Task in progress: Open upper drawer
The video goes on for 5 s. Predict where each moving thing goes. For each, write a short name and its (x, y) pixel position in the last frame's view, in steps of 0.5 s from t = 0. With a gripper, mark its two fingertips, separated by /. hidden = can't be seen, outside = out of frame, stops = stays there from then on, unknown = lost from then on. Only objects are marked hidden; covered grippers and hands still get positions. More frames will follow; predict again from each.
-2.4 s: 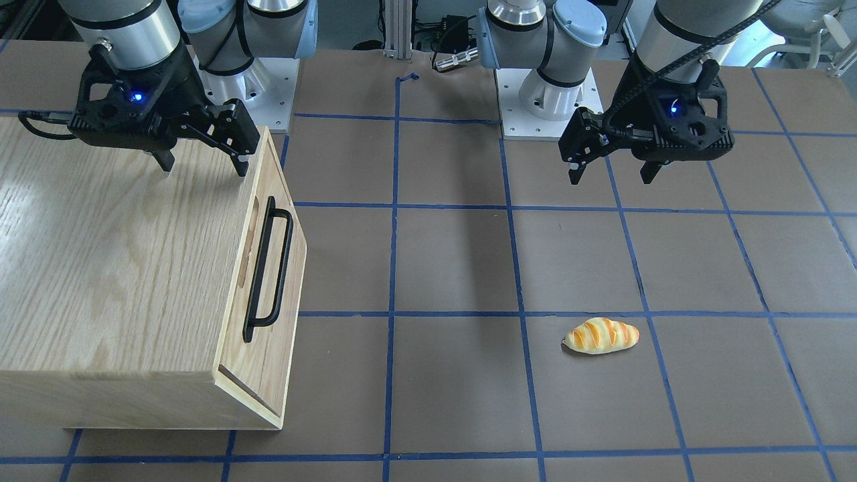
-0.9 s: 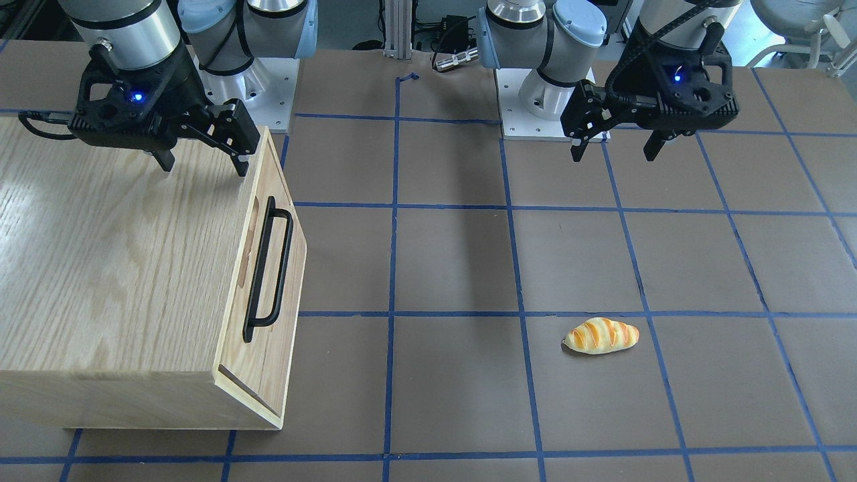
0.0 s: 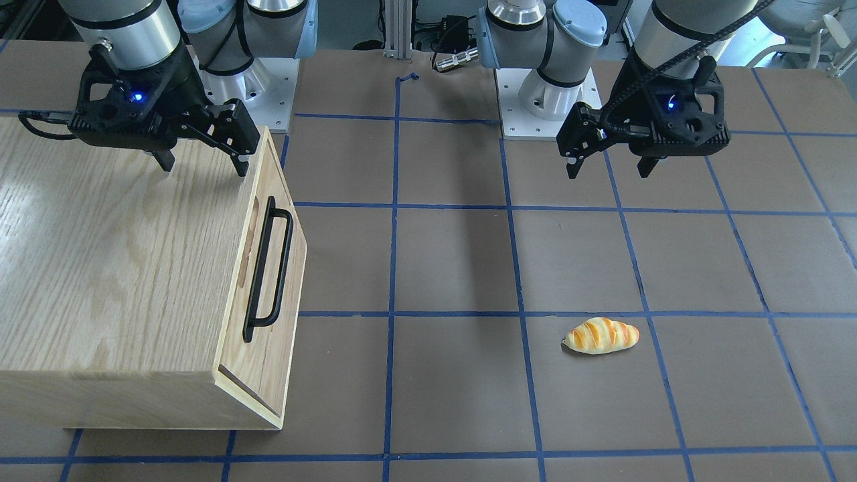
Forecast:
robot's left gripper: (637, 173)/(572, 175) (601, 199)/(536, 199) (531, 218)/(465, 214) (454, 232)/(390, 227) (397, 241)/(333, 238) (367, 247)/(303, 243) (354, 253)/(290, 249) (350, 256)/(286, 253) (346, 256)/(282, 253) (343, 259)/(280, 256) (339, 260)/(277, 257)

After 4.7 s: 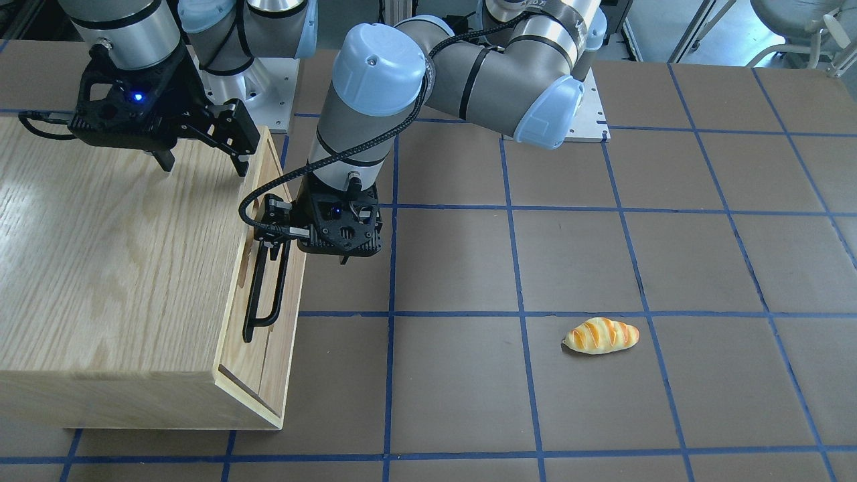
wooden upper drawer with black handle: (163, 270) (163, 270) (164, 270) (166, 270) (172, 270) (177, 270) (181, 270) (201, 270) (220, 270) (239, 270) (255, 270)
robot's left gripper: (340, 260)/(278, 256) (339, 261)/(277, 258) (341, 266)/(279, 263) (347, 272)/(284, 269) (353, 275)/(290, 273) (354, 276)/(291, 274) (362, 280)/(298, 277) (374, 284)/(311, 283) (395, 290)/(331, 290) (417, 295)/(353, 296) (436, 300)/(372, 302)

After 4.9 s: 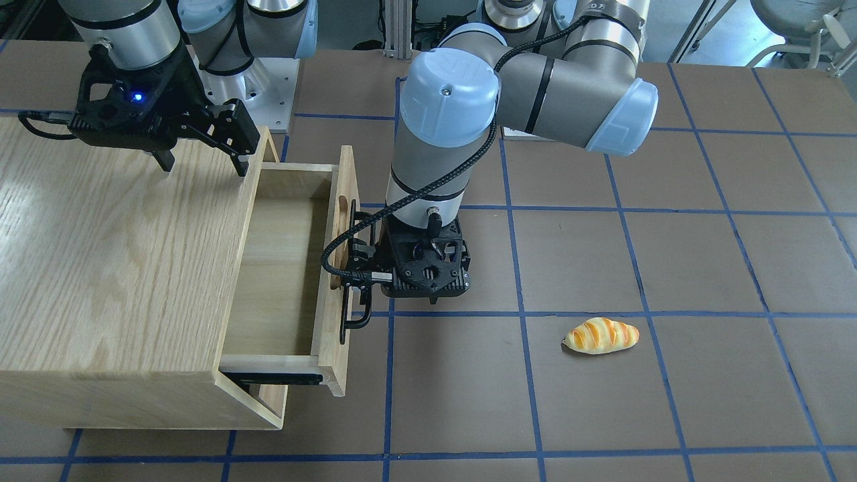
wooden upper drawer with black handle: (252, 270) (267, 270) (281, 270) stops
robot's left gripper: (431, 299)/(367, 300) (454, 300)/(390, 302) (467, 302)/(402, 303) (473, 302)/(408, 303) (481, 273)/(413, 273) (552, 226)/(479, 220) (643, 191)/(571, 189) (674, 188)/(603, 182) (665, 191)/(596, 187) (653, 186)/(585, 185) (651, 184)/(583, 184)

